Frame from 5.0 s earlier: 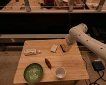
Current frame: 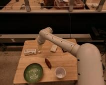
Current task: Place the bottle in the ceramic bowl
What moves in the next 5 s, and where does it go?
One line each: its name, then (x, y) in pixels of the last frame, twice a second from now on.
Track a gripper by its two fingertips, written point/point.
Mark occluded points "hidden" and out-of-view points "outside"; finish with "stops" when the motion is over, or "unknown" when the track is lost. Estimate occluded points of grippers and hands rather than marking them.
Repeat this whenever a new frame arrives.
clear plastic bottle with white label: (32, 52) (32, 52) (32, 52) (31, 51) (31, 51) (31, 51) (30, 51) stops
robot's right gripper: (38, 50)/(36, 40) (36, 50)/(34, 41) (35, 51)/(32, 42) (35, 52)/(32, 43) (34, 53)/(32, 44) (34, 52)/(32, 45) (33, 52)/(31, 45) (32, 50)/(31, 47) (32, 51)/(31, 48) (32, 52)/(30, 46) (32, 50)/(29, 41)

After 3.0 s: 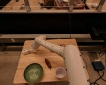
clear plastic bottle with white label: (30, 51) (30, 50) (30, 50) (30, 50) (30, 50) (30, 50) (30, 51) (30, 52) (30, 53) (30, 54) (29, 55)
robot's right gripper: (33, 52)/(31, 45) (32, 50)/(31, 47) (32, 51)/(31, 48) (32, 52)/(30, 46) (32, 50)/(29, 41) (32, 51)/(28, 42) (32, 51)/(28, 43) (31, 52)/(28, 44) (31, 53)/(29, 45) (31, 52)/(29, 47) (30, 52)/(29, 49)

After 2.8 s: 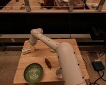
clear plastic bottle with white label: (30, 50) (30, 51) (30, 53) (30, 54) (29, 55) (29, 56) (29, 57) (29, 59) (29, 60) (29, 61) (29, 62)
robot's right gripper: (32, 51)/(28, 43) (31, 52)/(28, 44) (31, 52)/(28, 44) (32, 53)/(29, 46) (30, 52)/(29, 48) (31, 51)/(30, 49) (31, 52)/(30, 50) (31, 55)/(30, 53) (31, 58)/(30, 56) (31, 60)/(30, 58) (30, 62)/(29, 60)

